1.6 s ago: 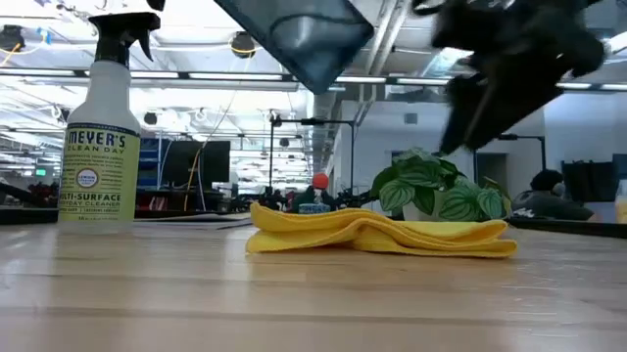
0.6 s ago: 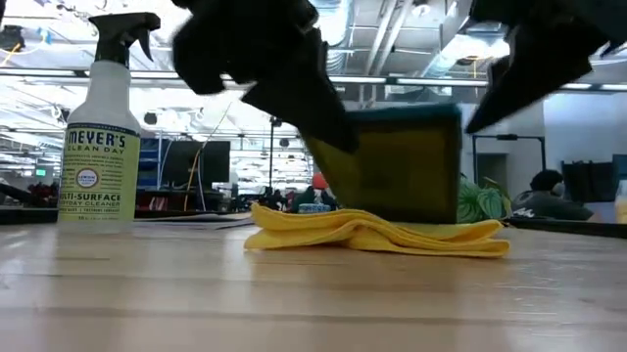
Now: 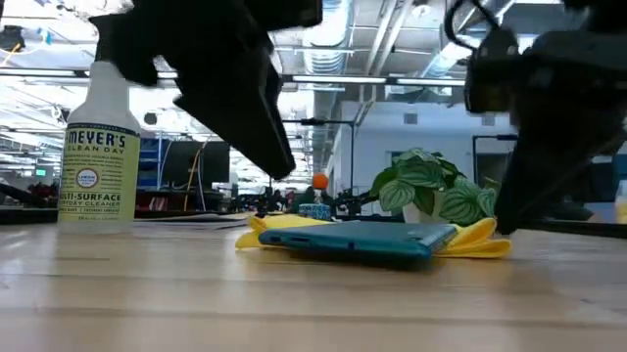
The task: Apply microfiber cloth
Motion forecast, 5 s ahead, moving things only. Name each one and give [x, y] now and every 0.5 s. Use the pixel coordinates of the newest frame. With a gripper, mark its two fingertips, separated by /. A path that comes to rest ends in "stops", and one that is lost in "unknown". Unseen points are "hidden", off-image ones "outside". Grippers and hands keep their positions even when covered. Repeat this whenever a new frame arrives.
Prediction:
teal tablet: [361, 239] [360, 241] [359, 242] [350, 234] [359, 218] [387, 174] [403, 146] [400, 143] hidden hidden hidden
yellow microfiber cloth: [373, 238] [373, 238] [373, 238] [369, 240] [361, 240] [363, 237] stops
left gripper: [278, 179]/[293, 168] [291, 207]/[301, 199] [305, 236]/[310, 230] [304, 232]/[313, 225] [315, 218]/[322, 210] [295, 125]/[308, 111] [270, 85]/[288, 68] [267, 79]/[282, 57] [289, 33]/[302, 4] outside outside
right gripper: [504, 234]/[496, 215] [461, 216]/[467, 218] [418, 198]/[438, 221] [415, 185]/[431, 209] [410, 174]/[423, 184] [436, 137]/[445, 146] [448, 115]/[456, 122] [444, 113]/[452, 121] outside outside outside

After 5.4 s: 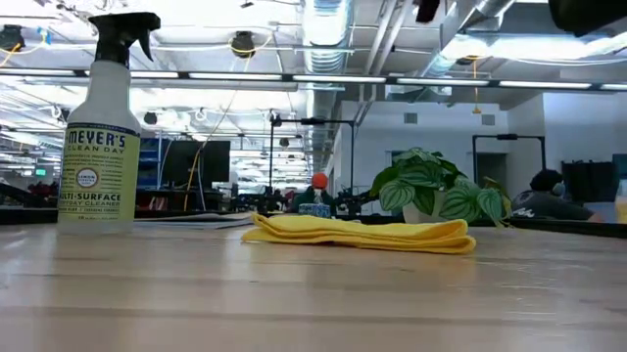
cleaner spray bottle: [102, 135] [102, 135] [102, 135] [99, 133] [102, 134] [289, 100] [617, 122] hidden hidden [544, 137] [541, 134]
right gripper: outside outside [144, 6]/[169, 32] [104, 16]/[122, 37] [110, 31]/[118, 39] outside outside outside outside outside outside

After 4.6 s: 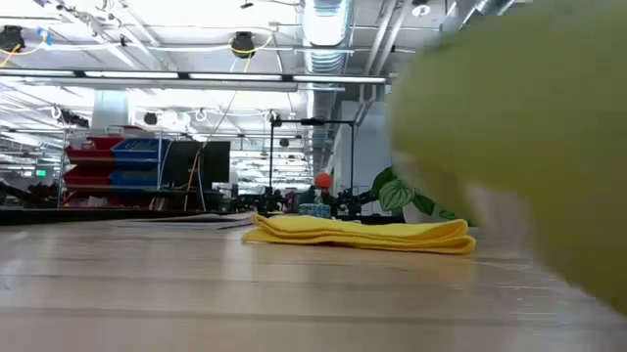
cleaner spray bottle: [544, 137] [541, 134] [539, 132] [541, 132] [523, 148] [422, 175] [312, 180] [305, 177] [314, 178] [387, 187] [460, 196]

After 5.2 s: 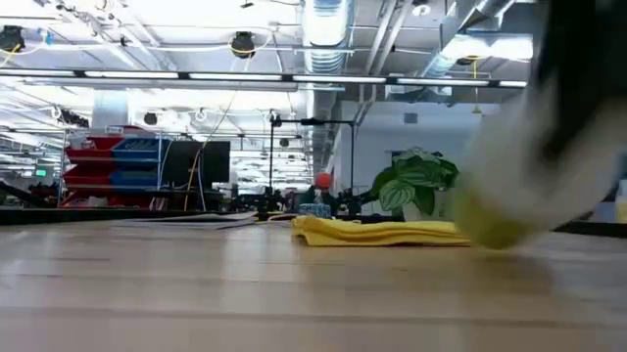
teal tablet: hidden hidden [343, 15] [373, 50] [384, 72] [384, 81] [384, 84] [377, 97] [370, 110] [401, 55] [406, 40]
cleaner spray bottle: [524, 161] hidden [619, 103] [615, 127] [614, 137] [613, 136] [607, 134] [598, 131] [588, 128] [584, 126] [583, 125]
left gripper: outside outside outside [366, 51]/[359, 54] [366, 61]/[359, 64] [367, 72]/[359, 75] [367, 77]/[359, 80] [362, 90]/[355, 92] [358, 103]/[351, 105] [385, 45]/[377, 48] [392, 25]/[384, 29]

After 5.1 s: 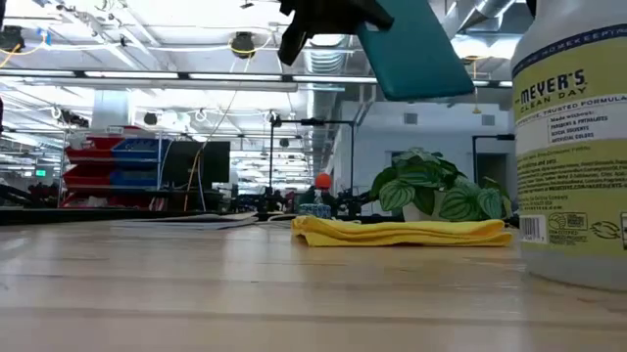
teal tablet: [406, 39] [402, 46] [399, 50] [398, 52] [398, 52] [398, 52] [383, 65] [342, 140] [342, 154] [357, 147] [318, 146]
cleaner spray bottle: [583, 125] [585, 125] [593, 125] [603, 128] [618, 139] [623, 142] stops
left gripper: [392, 24]/[384, 28] [387, 33]/[379, 36] [384, 37]/[376, 40] [383, 38]/[375, 42] [383, 38]/[375, 42] [383, 38]/[375, 42] [371, 54]/[363, 57] [333, 140]/[326, 140] [334, 157]/[327, 157] [347, 150]/[340, 150] [310, 150]/[303, 149]
right gripper: outside outside [535, 25]/[563, 20] [551, 54]/[581, 41] [579, 57]/[602, 42] [569, 33]/[590, 24] outside outside outside outside outside

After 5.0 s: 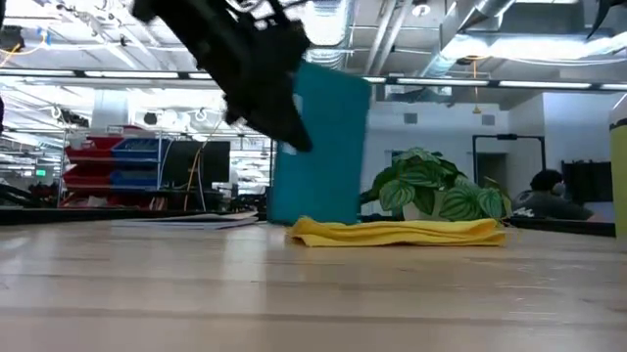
teal tablet: [318, 146] [241, 84] [227, 78] [216, 93] [238, 77] [281, 76] [274, 61] [279, 56] [272, 46] [275, 23] [266, 15]
yellow microfiber cloth: [396, 233] [395, 233] [393, 232] [386, 201] [328, 34] [304, 24] [318, 54] [317, 29] [335, 50] [354, 87] [407, 90]
left gripper: [310, 150]/[303, 149] [231, 80]/[223, 83] [217, 73]/[209, 77] [208, 88]/[200, 91] [227, 68]/[219, 73] [273, 63]/[265, 68] [266, 47]/[258, 53] [264, 43]/[256, 49] [258, 30]/[250, 35] [262, 7]/[254, 12] outside
right gripper: outside [353, 127]/[359, 120] [338, 218]/[336, 211] [330, 177]/[333, 171] outside [235, 2]/[243, 4] [260, 23]/[266, 22] [291, 16]/[297, 13] [279, 22]/[286, 20] [291, 48]/[297, 43] [347, 49]/[351, 43]

